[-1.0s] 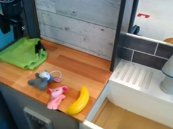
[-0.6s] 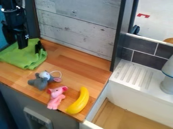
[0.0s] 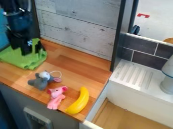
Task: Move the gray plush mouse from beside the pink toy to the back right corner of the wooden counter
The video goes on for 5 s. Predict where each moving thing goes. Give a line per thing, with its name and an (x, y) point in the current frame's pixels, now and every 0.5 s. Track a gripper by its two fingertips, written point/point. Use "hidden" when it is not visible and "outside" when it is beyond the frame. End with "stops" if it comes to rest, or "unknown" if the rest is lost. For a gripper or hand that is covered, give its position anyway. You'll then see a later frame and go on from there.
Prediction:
gray plush mouse: (43, 80) (43, 80) (43, 80) (43, 80) (43, 81) (42, 82) (50, 67) (59, 48) (76, 53) (89, 61) (89, 65)
black robot gripper: (16, 48)/(26, 54) (28, 56)/(38, 63) (33, 61)/(42, 68) (35, 68)/(44, 75) (37, 74)/(46, 81) (37, 77)/(46, 83) (45, 63)/(53, 68) (55, 43)/(63, 49) (71, 49)/(79, 54) (84, 57)/(91, 61) (84, 61)/(93, 65)

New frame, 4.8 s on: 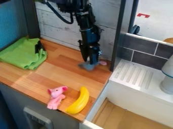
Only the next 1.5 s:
gray plush mouse: (91, 64) (87, 67) stops
black robot gripper: (85, 60)/(94, 64) (80, 59)/(90, 63) (72, 43)/(83, 48) (51, 56)/(61, 67)

